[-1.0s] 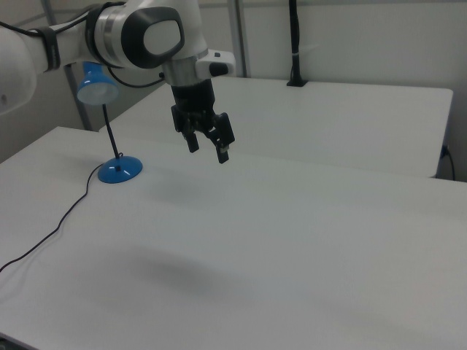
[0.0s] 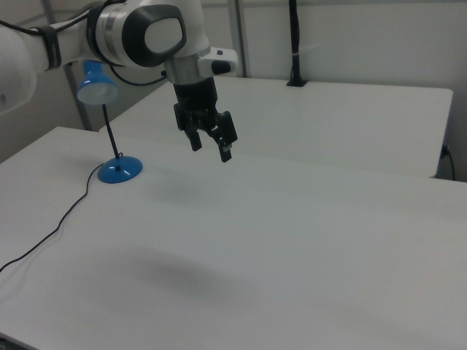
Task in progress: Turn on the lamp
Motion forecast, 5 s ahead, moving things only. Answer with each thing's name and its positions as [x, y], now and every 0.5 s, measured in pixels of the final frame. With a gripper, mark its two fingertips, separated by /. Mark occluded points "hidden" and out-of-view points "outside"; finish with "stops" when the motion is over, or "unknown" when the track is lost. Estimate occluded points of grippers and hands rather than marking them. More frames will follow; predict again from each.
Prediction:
gripper: [226, 160]/[199, 150] [226, 160]/[199, 150] [228, 161]/[201, 151] [227, 161]/[200, 152] [210, 164]/[187, 158] [171, 148]/[171, 148] [151, 142]/[151, 143] [129, 156]/[129, 156] [113, 167]/[113, 167] [116, 164]/[116, 164] [117, 162]/[117, 163]

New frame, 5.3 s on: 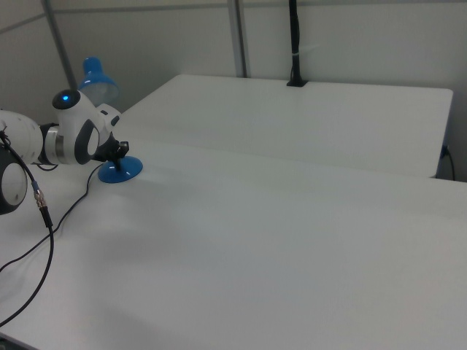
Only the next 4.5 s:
gripper: [119, 163]/[119, 163] [119, 162]/[119, 162] [119, 159]/[118, 159] [120, 162]/[120, 162] [120, 163]/[120, 163] [120, 164]/[119, 164] [119, 163]/[119, 163] [137, 167]/[137, 167] [150, 172]/[147, 172] [177, 172]/[149, 166]

